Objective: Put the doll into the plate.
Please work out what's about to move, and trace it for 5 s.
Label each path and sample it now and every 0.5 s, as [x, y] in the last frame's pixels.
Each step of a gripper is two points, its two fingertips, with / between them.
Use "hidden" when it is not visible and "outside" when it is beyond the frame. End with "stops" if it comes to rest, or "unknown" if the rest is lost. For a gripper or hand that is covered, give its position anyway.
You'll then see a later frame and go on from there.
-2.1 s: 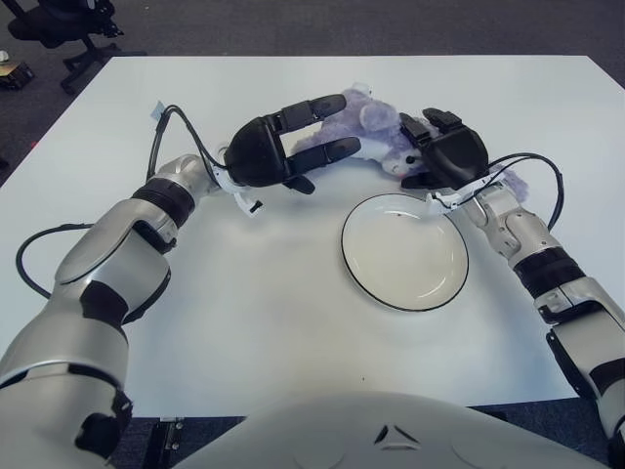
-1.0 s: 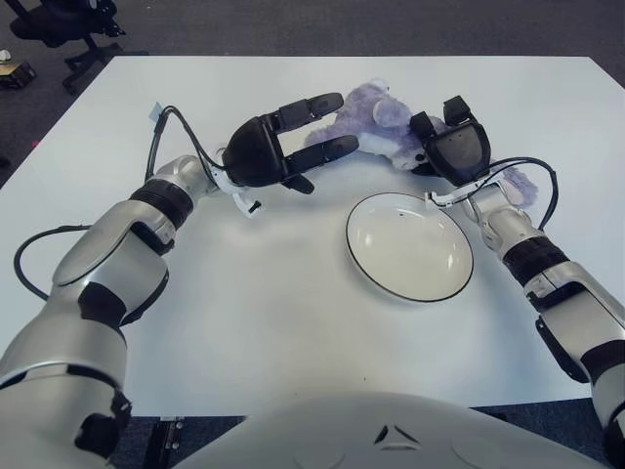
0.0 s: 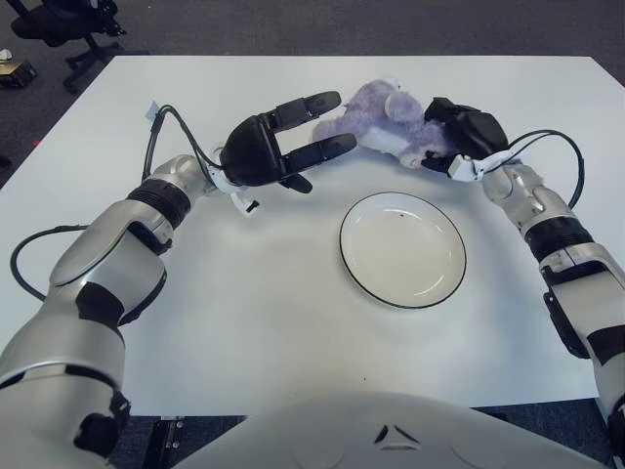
purple plush rabbit doll: [406, 133] [407, 139] [407, 146] [410, 152] [414, 156] [416, 155] [420, 152] [423, 149] [424, 147] stops
left gripper: [311, 190]/[355, 141] [308, 188]/[349, 134] [306, 185]/[342, 129] [306, 185]/[341, 127] [306, 186]/[340, 127] [306, 186]/[340, 128] [306, 188]/[339, 129] stops
right gripper: [422, 162]/[426, 119] [423, 158]/[427, 118] [424, 161]/[425, 122] [425, 169]/[424, 129] [432, 168]/[427, 131] [436, 162]/[431, 128] [437, 156]/[437, 124] [437, 155]/[439, 121] [435, 156]/[437, 120] stops

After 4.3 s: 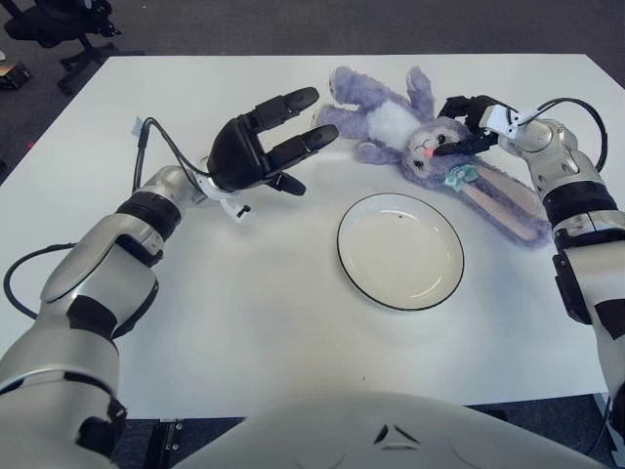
left gripper: [304, 191]/[338, 131] [304, 192]/[338, 132] [304, 193]/[337, 133] [303, 192]/[335, 133] [300, 190]/[329, 129] [296, 184]/[320, 124] [293, 179]/[311, 117] stops
right gripper: [434, 151]/[437, 118] [433, 151]/[436, 117] [433, 151]/[434, 117] [432, 147]/[434, 109] [431, 137]/[437, 90] [436, 125]/[444, 72] [445, 109]/[460, 52] [437, 117]/[446, 66] [425, 133]/[432, 87] [416, 143]/[423, 99] [411, 150]/[418, 106]

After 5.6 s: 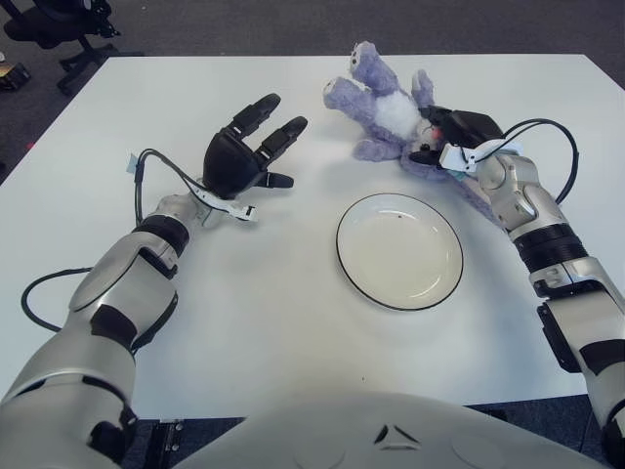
purple plush rabbit doll: [419, 134] [421, 130] [423, 127] [426, 128] [429, 129] [430, 131] [432, 131] [436, 130] [439, 125] [439, 113] [437, 97]
left gripper: [293, 183]/[306, 120] [294, 183]/[306, 120] [294, 183]/[306, 120] [293, 184]/[304, 122] [291, 185]/[301, 122] [284, 183]/[290, 119] [279, 182]/[281, 116] [277, 180]/[278, 115] [276, 179]/[276, 114] stops
right gripper: [409, 156]/[419, 112] [413, 155]/[425, 115] [416, 154]/[431, 116] [418, 154]/[435, 116] [421, 154]/[438, 116] [426, 157]/[436, 116] [429, 158]/[438, 116] [433, 156]/[442, 115] [439, 150]/[446, 109] [444, 139]/[449, 96] [448, 125]/[450, 81]

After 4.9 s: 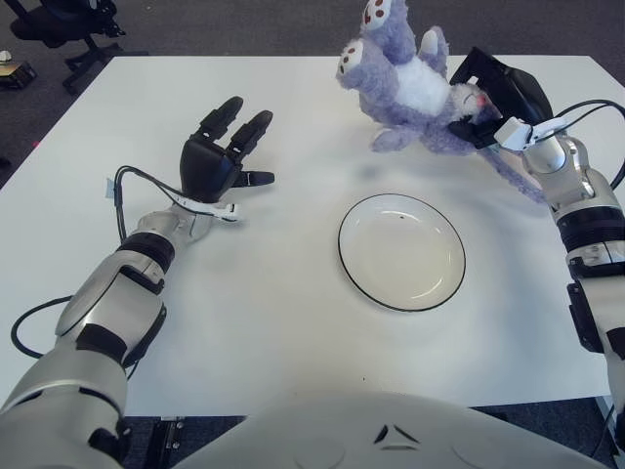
purple plush rabbit doll: [437, 98] [436, 92] [434, 95] [426, 117] [417, 156] [420, 181] [424, 206] [422, 228] [420, 233] stops
right gripper: [448, 127]/[450, 83] [448, 115]/[448, 72] [448, 116]/[449, 75] [445, 139]/[447, 95] [446, 174]/[450, 128] [456, 195]/[463, 155] [467, 216]/[476, 183] [476, 225]/[489, 199] [487, 233]/[494, 208] [533, 198]/[507, 192] [549, 143]/[519, 154]

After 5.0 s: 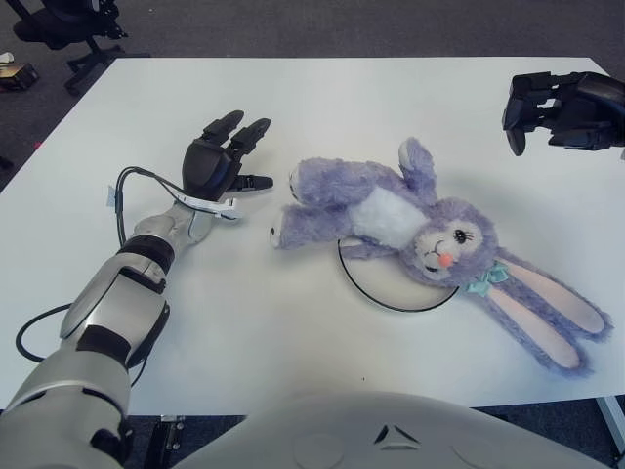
purple plush rabbit doll: [420, 234] [420, 234] [422, 234] [421, 234] [421, 231] [421, 231] [421, 231] [420, 230] [414, 227] [406, 223] [399, 221]
white plate with black rim: [401, 252] [401, 252] [401, 252] [401, 252] [401, 252] [401, 252] [401, 252] [401, 252] [397, 251] [391, 248] [385, 245]
left gripper: [272, 183]/[270, 120] [275, 183]/[271, 121] [273, 170]/[261, 113] [252, 136]/[257, 128] [237, 134]/[255, 139] [240, 138]/[260, 147] [243, 137]/[263, 147] [247, 136]/[266, 147] [252, 136]/[270, 147] stops
right gripper: [549, 143]/[519, 154] [529, 121]/[485, 124] [507, 122]/[476, 123] [464, 136]/[444, 130] [455, 138]/[439, 131] [449, 145]/[434, 141] [445, 149]/[431, 146] [441, 150]/[427, 146] [430, 152]/[415, 147] [421, 148]/[405, 143] [415, 144]/[399, 138]

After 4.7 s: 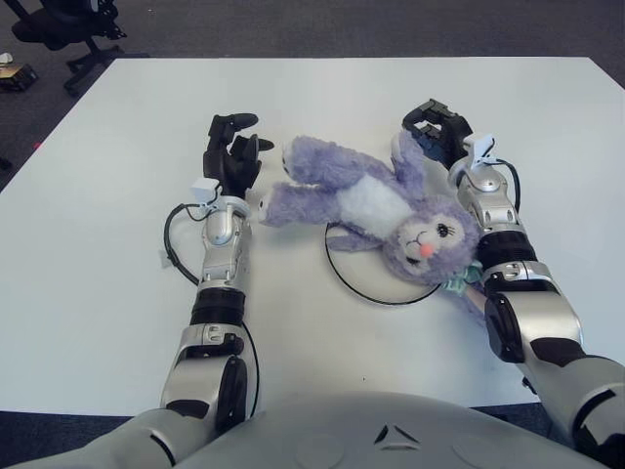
purple plush rabbit doll: [402, 222] [396, 221] [390, 219] [385, 218] [384, 218] [385, 218] [387, 219] [386, 219] [384, 218] stops
white plate with black rim: [388, 246] [383, 244] [378, 242] [374, 241] stops
right gripper: [418, 146]/[402, 140] [412, 143]/[397, 137] [407, 140]/[391, 134] [401, 139]/[386, 134] [399, 139]/[384, 134] [414, 126]/[396, 124] [439, 108]/[418, 109] [461, 103]/[440, 104] [472, 119]/[451, 121] [471, 146]/[451, 142] [461, 159]/[445, 150]

